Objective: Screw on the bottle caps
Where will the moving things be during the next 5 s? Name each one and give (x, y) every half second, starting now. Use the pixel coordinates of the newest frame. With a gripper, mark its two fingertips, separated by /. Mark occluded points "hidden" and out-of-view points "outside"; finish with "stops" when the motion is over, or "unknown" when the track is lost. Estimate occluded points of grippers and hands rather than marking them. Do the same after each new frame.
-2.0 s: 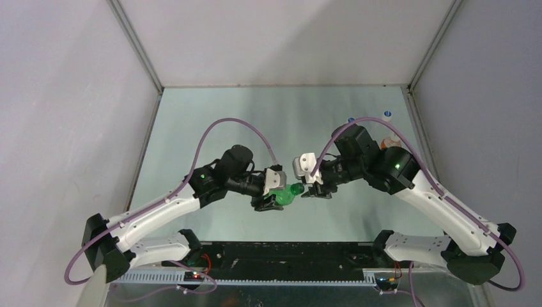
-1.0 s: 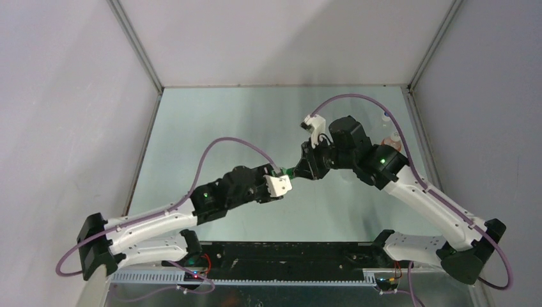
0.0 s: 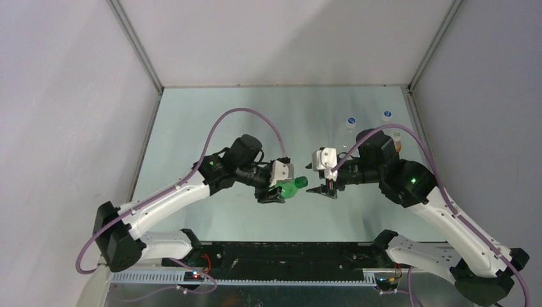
green plastic bottle: (288, 189) (286, 196) (285, 195) (279, 181) (278, 182) (282, 191) (284, 195) (280, 179) (283, 182) (284, 188) (280, 183)
robot's left gripper: (286, 185)/(285, 201) (286, 193)/(283, 208) (285, 193)/(282, 208) (274, 172)/(279, 188) (276, 175)/(279, 191) (285, 193)/(282, 209) (285, 195)/(282, 210) (275, 169)/(279, 184) (274, 168)/(278, 184) (284, 188)/(283, 205) (285, 191)/(283, 208)
robot's right gripper: (306, 189)/(306, 168) (305, 199)/(302, 184) (300, 194)/(298, 185) (292, 178)/(297, 175) (300, 179)/(306, 162) (304, 200)/(300, 185) (300, 192)/(300, 190) (296, 175)/(299, 173) (306, 177)/(311, 158) (306, 196)/(303, 179) (300, 195)/(298, 186)

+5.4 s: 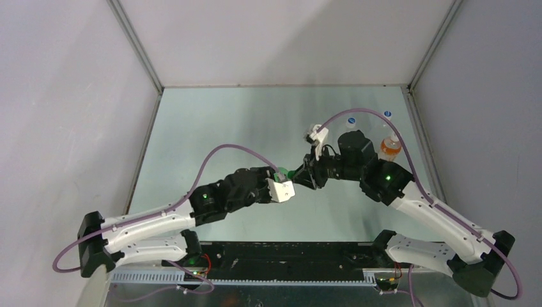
green plastic bottle: (276, 178) (270, 175) (278, 185) (282, 191) (279, 185) (276, 178) (277, 181) (278, 183) (280, 185) (284, 174) (288, 177)
green bottle cap: (292, 175) (287, 170) (292, 180) (295, 185) (294, 181) (292, 175) (294, 178) (296, 181) (297, 183) (298, 170) (300, 170)
robot's left gripper: (274, 169)/(279, 185) (265, 164)/(270, 180) (276, 181)/(277, 197) (280, 185)/(279, 201) (276, 177)/(278, 194) (274, 170)/(278, 186) (284, 184)/(284, 200) (284, 189)/(283, 205) (280, 179)/(284, 195) (282, 168)/(290, 183) (289, 171)/(297, 186)
robot's right gripper: (292, 177)/(296, 172) (297, 176)/(303, 161) (301, 191)/(301, 171) (296, 191)/(294, 181) (293, 184)/(295, 178) (298, 181)/(301, 169) (302, 195)/(300, 180) (299, 193)/(298, 185) (294, 182)/(297, 176) (298, 169)/(309, 157) (293, 171)/(302, 159)

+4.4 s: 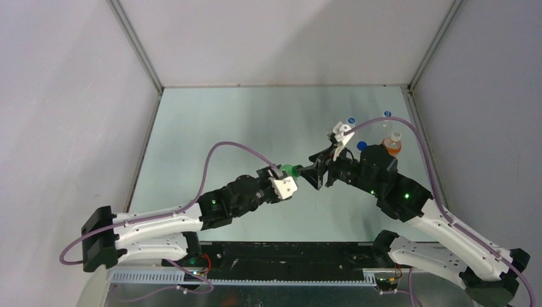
green plastic bottle: (284, 174) (288, 177) (293, 177) (318, 161) (326, 163) (326, 167) (330, 163) (325, 173) (306, 175) (293, 173) (291, 177)
green bottle cap: (298, 170) (300, 170) (303, 168) hidden hidden hidden hidden (308, 188) (292, 188) (281, 183) (284, 186)
robot's left gripper: (282, 168)/(290, 182) (288, 171)/(296, 186) (286, 168)/(299, 189) (254, 163)/(273, 182) (225, 157)/(248, 171) (226, 158)/(249, 172) (226, 158)/(249, 172) (226, 158)/(249, 172) (226, 158)/(249, 172) (230, 164)/(252, 175) (233, 174)/(254, 177)
robot's right gripper: (297, 170)/(308, 158) (293, 172)/(303, 159) (296, 167)/(300, 162) (325, 146)/(330, 142) (327, 150)/(333, 148) (327, 155)/(333, 152) (325, 154)/(334, 150) (326, 153)/(335, 150) (316, 167)/(326, 158) (304, 184)/(307, 166) (297, 180)/(294, 162)

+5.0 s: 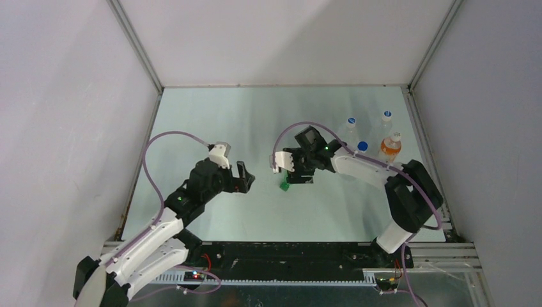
green plastic bottle: (291, 176) (297, 181) (300, 188) (295, 192) (293, 188) (294, 177) (279, 173) (266, 173) (262, 172) (266, 169) (274, 164)
green bottle cap: (284, 187) (281, 183) (279, 182) (275, 182) (274, 176) (277, 162) (275, 157) (270, 155) (268, 155) (274, 151) (285, 146)
robot's left gripper: (232, 173)/(253, 176) (233, 171)/(252, 171) (244, 174)/(259, 167) (258, 180)/(267, 167) (271, 179)/(277, 170) (278, 164)/(278, 164) (277, 152)/(279, 152) (251, 164)/(271, 159) (245, 175)/(267, 172) (253, 182)/(266, 182) (264, 174)/(276, 182)
robot's right gripper: (297, 180)/(295, 161) (291, 178)/(289, 166) (287, 187)/(289, 181) (284, 187)/(287, 182) (279, 179)/(282, 174) (283, 169)/(287, 164) (294, 165)/(298, 160) (300, 172)/(310, 164) (289, 180)/(306, 170) (285, 173)/(302, 166) (281, 153)/(298, 157)

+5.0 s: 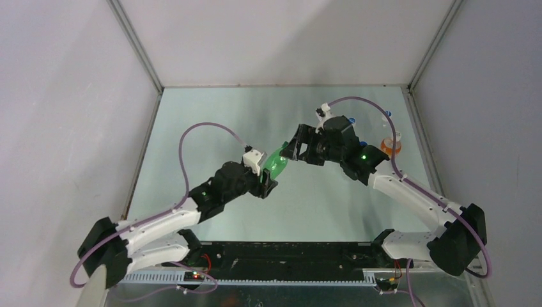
green plastic bottle: (274, 165) (274, 165) (274, 165) (286, 165) (311, 169) stops
green bottle cap: (285, 146) (287, 147) (288, 148) hidden (313, 153) (314, 156) stops
robot's left gripper: (265, 174)/(277, 182) (266, 168)/(277, 179) (267, 169)/(278, 180) (255, 166)/(274, 181) (212, 157)/(236, 160) (208, 160)/(233, 162) (208, 160)/(233, 162) (209, 160)/(233, 161) (184, 143)/(212, 142) (129, 153)/(159, 145) unknown
robot's right gripper: (281, 153)/(298, 156) (278, 148)/(291, 153) (282, 145)/(288, 148) (288, 145)/(294, 144) (307, 156)/(314, 152) (310, 158)/(317, 156) (308, 157)/(319, 154) (303, 159)/(324, 153) (329, 132)/(357, 128) (412, 144)/(445, 147) unknown

